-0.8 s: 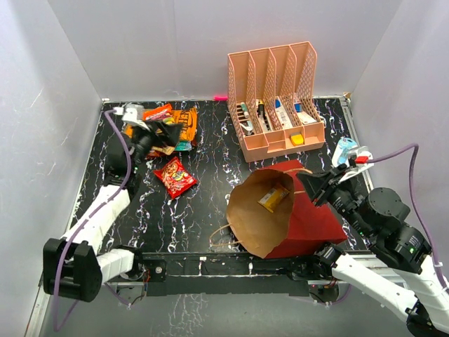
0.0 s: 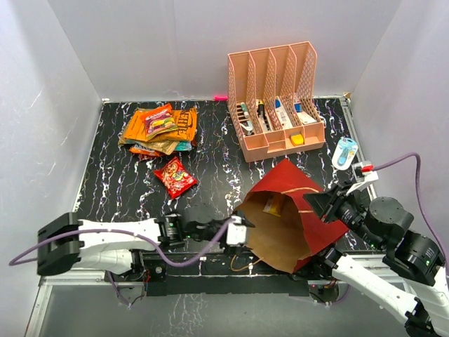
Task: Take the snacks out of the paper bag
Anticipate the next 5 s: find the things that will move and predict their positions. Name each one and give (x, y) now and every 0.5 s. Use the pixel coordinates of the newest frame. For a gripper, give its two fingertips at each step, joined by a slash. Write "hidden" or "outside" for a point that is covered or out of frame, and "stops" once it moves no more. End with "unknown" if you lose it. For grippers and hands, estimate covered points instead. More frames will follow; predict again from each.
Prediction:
red paper bag: (290, 216) (289, 217) (289, 217) (289, 217) (293, 214) (300, 211) (308, 197) (300, 203) (297, 209) stops
yellow snack packet: (275, 203) (274, 203) (274, 204) hidden hidden (284, 225) (253, 209) (224, 163) (177, 121) (145, 121) hidden
left gripper: (254, 227)/(241, 212) (273, 218)/(257, 213) (280, 204)/(262, 205) (277, 201)/(263, 202) (275, 211)/(267, 209) (274, 225)/(271, 220) (242, 216)/(240, 209) (216, 175)/(211, 169) (174, 129)/(169, 121) (150, 131)/(146, 117) (157, 134)/(151, 117)
right gripper: (303, 197)/(307, 194) (298, 192)/(302, 189) (296, 190)/(299, 187) (295, 190)/(298, 187) (303, 189)/(307, 187) (318, 189)/(322, 186) (335, 171)/(339, 168) (294, 158)/(299, 154) (304, 165)/(308, 163) (307, 168)/(311, 165) (306, 169)/(311, 166)

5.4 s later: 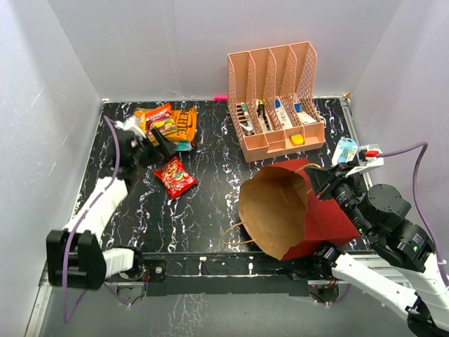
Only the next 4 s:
red paper bag: (295, 209) (295, 209) (293, 209) (281, 205) (287, 202) (284, 194) (278, 187) stops
left gripper: (169, 157)/(176, 145) (223, 224)/(220, 217) (239, 237)/(235, 230) (253, 197)/(249, 191) (258, 171)/(255, 166) (261, 166)/(257, 158) (260, 161)/(254, 150) (215, 141)/(213, 119) (141, 135)/(151, 92)
right gripper: (304, 169)/(309, 166) (303, 169)/(307, 167) (305, 169)/(309, 167) (317, 167)/(321, 165) (319, 169)/(323, 167) (312, 170)/(321, 167) (305, 166)/(321, 163) (323, 139)/(347, 136) (354, 113)/(389, 111)

